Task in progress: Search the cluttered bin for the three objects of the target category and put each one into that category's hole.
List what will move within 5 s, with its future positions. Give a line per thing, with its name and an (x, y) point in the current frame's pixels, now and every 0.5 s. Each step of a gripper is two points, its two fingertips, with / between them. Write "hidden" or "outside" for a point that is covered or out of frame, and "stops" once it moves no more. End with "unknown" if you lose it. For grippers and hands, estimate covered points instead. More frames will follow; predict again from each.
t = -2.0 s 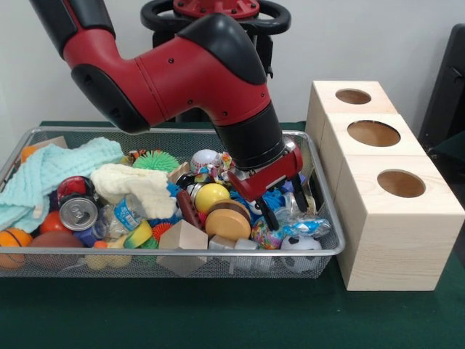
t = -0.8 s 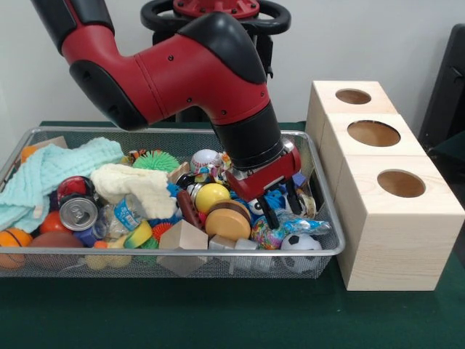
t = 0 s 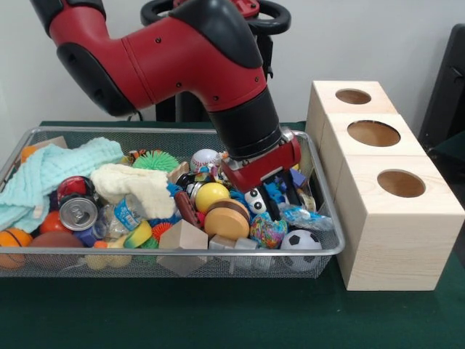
crushed plastic bottle: (305, 217) (304, 213) (288, 197) (254, 159) (242, 100) (293, 64) (361, 61) (405, 75) (399, 102) (366, 127) (359, 125)
gripper: (291, 213)/(281, 219) (289, 208)/(280, 213) (276, 197)/(267, 202) (235, 156)/(226, 161) (223, 98)/(213, 102) (270, 59)/(260, 63) (339, 57)/(330, 61) (384, 72)/(376, 77) (376, 104)/(368, 108) (344, 126)/(337, 130) (340, 121)/(333, 124)

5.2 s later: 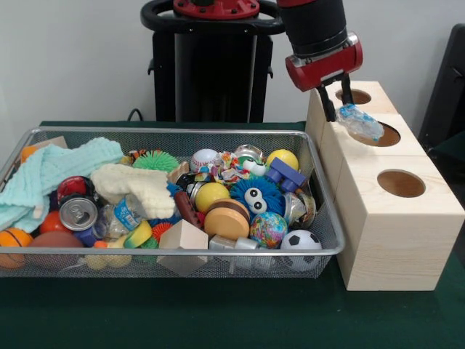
crushed plastic bottle: (360, 121) (363, 121) (366, 128) stops
gripper: (343, 116)/(336, 119) (348, 115)/(341, 118) (350, 122)/(343, 125) (350, 123)/(343, 126) (356, 121)/(340, 128) (360, 121)/(337, 130) (362, 110)/(338, 118) (357, 68)/(332, 76) (350, 57)/(323, 66) (336, 86)/(309, 94) (315, 111)/(288, 118)

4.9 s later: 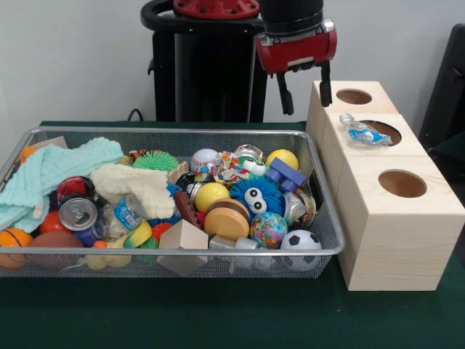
crushed plastic bottle: (365, 132) (365, 132) (365, 132) (371, 132) (373, 132) (374, 131) (377, 131) (379, 131) hidden hidden hidden
gripper: (318, 108)/(290, 115) (314, 125)/(288, 131) (332, 131)/(307, 137) (335, 135)/(311, 141) (335, 136)/(311, 141) (336, 135)/(312, 140) (348, 134)/(324, 139) (352, 133)/(327, 139) (352, 103)/(327, 109) (359, 84)/(332, 89) (347, 84)/(317, 89)

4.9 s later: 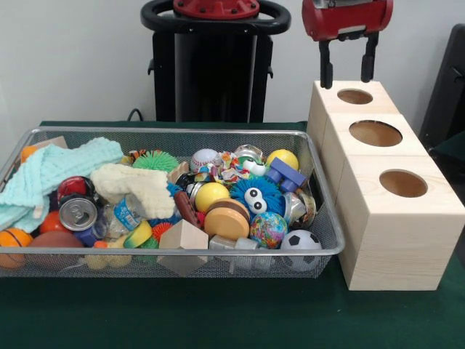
crushed red soda can: (78, 203) (78, 203) (78, 203) (78, 203) (78, 203) (78, 203) (78, 203) (78, 206) (82, 214) (91, 212) (96, 206)
crushed plastic bottle: (120, 217) (120, 217) (120, 217) (120, 217) (120, 217) (120, 217) (120, 217) (121, 217) (127, 212) (134, 209) (135, 209)
gripper: (356, 83)/(328, 88) (280, 90)/(246, 95) (182, 86)/(148, 89) (116, 79)/(87, 82) (101, 87)/(74, 88) (81, 130)/(55, 131) (85, 163)/(62, 164) (99, 196)/(75, 197) (97, 225)/(72, 226) (119, 240)/(94, 240) (124, 237)/(100, 236)

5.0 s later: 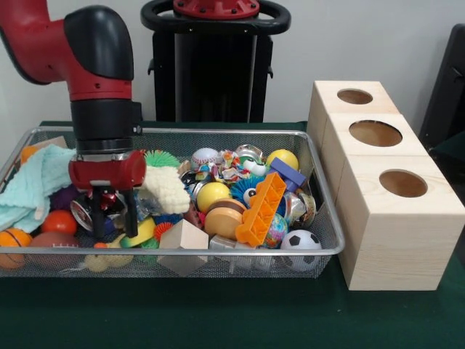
crushed red soda can: (97, 206) (87, 206) (86, 208) (84, 215) (85, 215) (84, 212) (83, 212) (78, 206) stops
crushed plastic bottle: (135, 209) (126, 211) (124, 212) (124, 214) (124, 214) (125, 214) (126, 213) (132, 210) (132, 210) hidden hidden
gripper: (125, 236)/(101, 236) (119, 225)/(94, 224) (97, 239)/(73, 237) (95, 259)/(71, 257) (97, 258)/(73, 255) (109, 257)/(85, 254) (110, 258)/(86, 255) (121, 268)/(98, 265) (121, 270)/(96, 267) (119, 271)/(93, 267) (117, 271)/(90, 265)

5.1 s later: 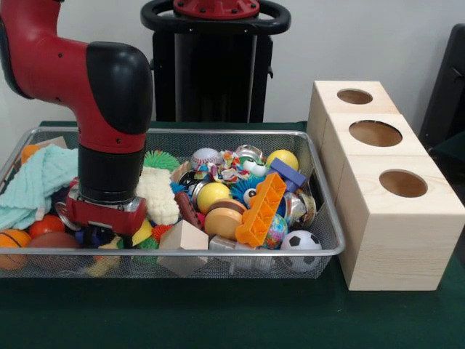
gripper: (113, 271)/(86, 265) (102, 270)/(76, 263) (102, 270)/(77, 263) (102, 270)/(78, 262) (101, 270)/(79, 261) (100, 270)/(79, 260) (98, 270)/(79, 259) (97, 269)/(79, 257) (97, 267)/(79, 256) (96, 266)/(79, 255) (81, 257)/(79, 256)

